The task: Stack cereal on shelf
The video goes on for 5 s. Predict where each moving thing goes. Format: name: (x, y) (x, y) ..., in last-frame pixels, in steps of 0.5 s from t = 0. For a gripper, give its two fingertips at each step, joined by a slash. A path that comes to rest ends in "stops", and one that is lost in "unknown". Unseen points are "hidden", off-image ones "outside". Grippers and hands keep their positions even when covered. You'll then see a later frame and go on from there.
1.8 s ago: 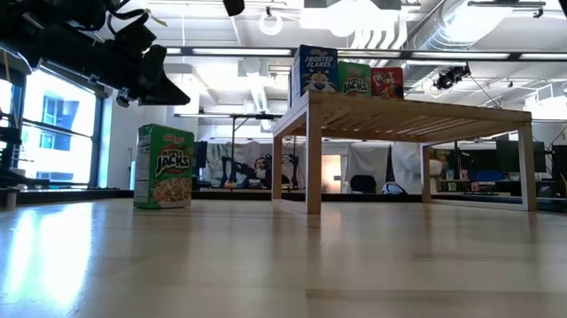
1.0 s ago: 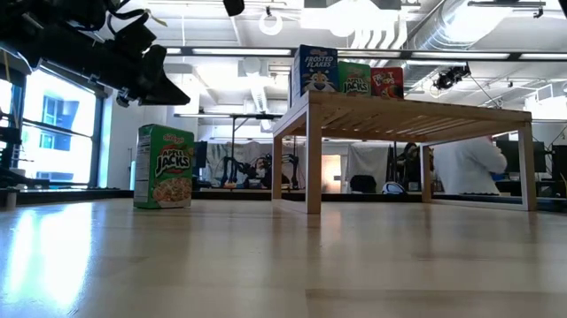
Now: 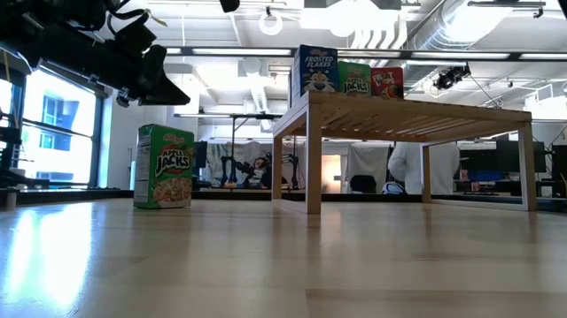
robot's left gripper: (192, 87)/(194, 86) (192, 87)/(194, 85) (192, 87)/(194, 86) (192, 87)/(194, 85) (192, 87)/(194, 85) (196, 85)/(198, 84) (202, 64)/(204, 61) (209, 33)/(208, 32) (186, 72)/(187, 63) (157, 103)/(165, 93) (156, 120)/(164, 114)
robot's right gripper: outside outside outside outside outside outside (193, 8)/(193, 8) outside outside (288, 21)/(288, 21) (293, 25)/(293, 25)

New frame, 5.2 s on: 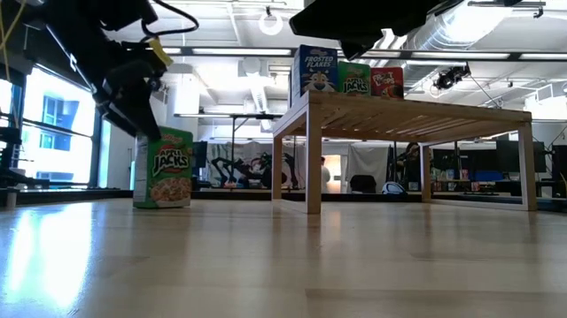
green Apple Jacks cereal box: (163, 167) (174, 159) (227, 82) (250, 61) (274, 40) (285, 29) (305, 6) (367, 24) (377, 57) (372, 72) (381, 76)
robot's left gripper: (155, 126)/(164, 122) (172, 119)/(174, 115) (215, 43)/(212, 31) outside outside outside outside outside outside outside outside
robot's right gripper: (292, 28)/(292, 28) outside outside/(307, 8) outside outside/(283, 2) outside outside outside (378, 40)/(376, 46) (374, 55)/(374, 61) (373, 57)/(376, 63)

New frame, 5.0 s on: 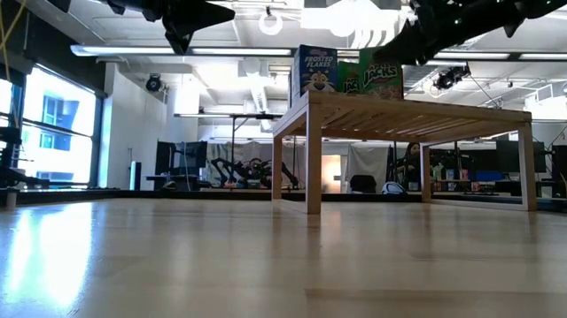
green Apple Jacks cereal box: (381, 76) (381, 76) (378, 76) (365, 77) (361, 76) stops
robot's left gripper: outside outside outside outside outside (242, 36)/(242, 31) (196, 30)/(195, 14) outside outside outside outside
robot's right gripper: (373, 57)/(376, 63) (399, 9)/(399, 17) (402, 75)/(402, 75) (384, 93)/(385, 93) (379, 88)/(380, 88) (389, 52)/(389, 53) (400, 26)/(400, 26) (408, 17)/(408, 17) (406, 25)/(406, 25) stops

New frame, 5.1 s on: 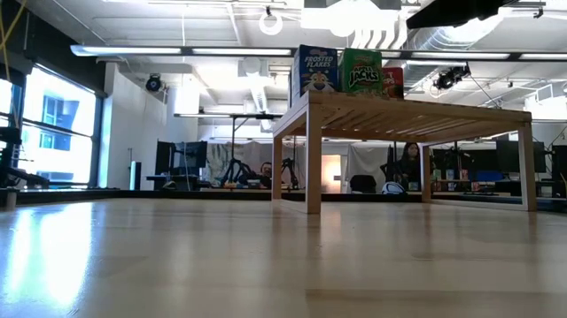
red Froot Loops cereal box: hidden hidden (285, 88) (312, 130) (308, 148) (300, 157) (300, 157) (300, 157) (302, 151) (307, 136) (362, 36)
robot's left gripper: outside outside (257, 45)/(267, 18) (287, 91)/(294, 73) (295, 92)/(303, 69) (264, 27)/outside (227, 82)/(224, 63) (231, 93)/(229, 81) (228, 95)/(226, 84) (233, 87)/(231, 76) (239, 82)/(238, 71)
robot's right gripper: (406, 25)/(406, 25) (405, 21)/(405, 21) (407, 10)/(407, 10) outside/(417, 1) (411, 2)/(406, 10) outside/(385, 15) (347, 22)/(342, 56) (294, 70)/(302, 91) (297, 110)/(307, 126) (308, 95)/(310, 109) outside/(365, 5)

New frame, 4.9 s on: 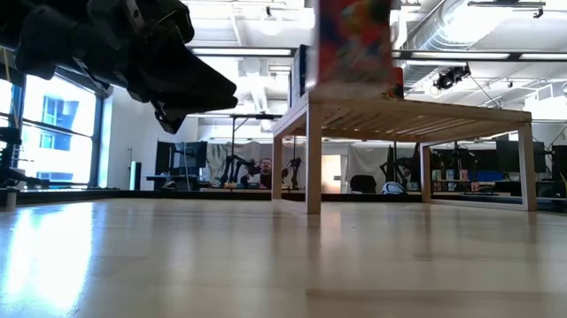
red Froot Loops cereal box: (352, 39) (403, 26) (415, 70) (403, 77) (404, 83) (403, 83) (399, 83) stops
robot's left gripper: (238, 81)/(237, 70) (242, 85)/(242, 74) (250, 86)/(251, 75) (253, 82)/(253, 71) (253, 81)/(253, 70) (256, 83)/(256, 72) (257, 84)/(256, 72) (259, 86)/(258, 75) (259, 56)/(258, 53) (249, 54)/(249, 54) (220, 66)/(220, 66)
robot's right gripper: outside/(344, 17) outside/(401, 7) (419, 50)/(414, 53) (404, 64)/(401, 67) (396, 51)/(393, 53) (430, 42)/(432, 42) (423, 79)/(424, 78) (414, 78)/(414, 77) (404, 48)/(404, 48) (405, 40)/(405, 40) (429, 53)/(429, 53)

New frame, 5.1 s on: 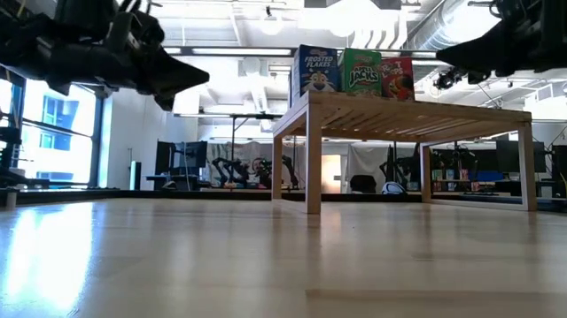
robot's left gripper: (214, 62)/(214, 62) (188, 69)/(188, 69) (170, 76)/(170, 76) (162, 76)/(162, 76) (163, 83)/(163, 83) stops
robot's right gripper: (434, 55)/(434, 55) (437, 67)/(437, 67) (432, 85)/(432, 85) stops

